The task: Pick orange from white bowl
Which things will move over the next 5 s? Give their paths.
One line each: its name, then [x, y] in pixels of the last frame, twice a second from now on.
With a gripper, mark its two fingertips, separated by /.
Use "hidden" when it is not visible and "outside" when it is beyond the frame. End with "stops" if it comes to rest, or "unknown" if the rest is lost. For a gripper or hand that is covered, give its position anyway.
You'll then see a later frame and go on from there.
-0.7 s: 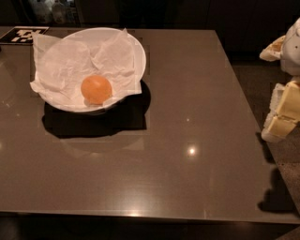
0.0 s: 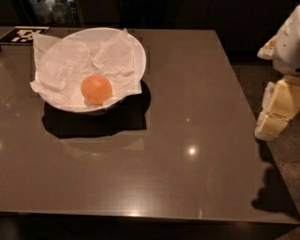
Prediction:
robot gripper: [261, 135]/[260, 55] [236, 124]/[238, 47] [210, 113]/[217, 40] [183, 101]/[191, 30] [151, 85]/[158, 19] [140, 79]/[145, 15] [115, 69]/[118, 9] [101, 72]/[106, 19] [95, 78]/[102, 30] [88, 84]/[101, 44] [86, 90]/[101, 54]

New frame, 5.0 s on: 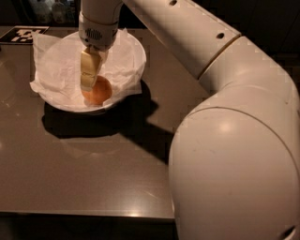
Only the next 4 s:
orange: [96, 89] [96, 89] [96, 89] [97, 89] [97, 89] [98, 87] [94, 83] [88, 79] [82, 77]
robot gripper: [86, 90]/[101, 54] [87, 98]/[102, 63] [90, 101]/[103, 70] [94, 100]/[103, 76] [96, 98]/[102, 78] [96, 98]/[102, 77] [93, 95]/[99, 73] [89, 92]/[94, 69] [86, 93]/[91, 67]

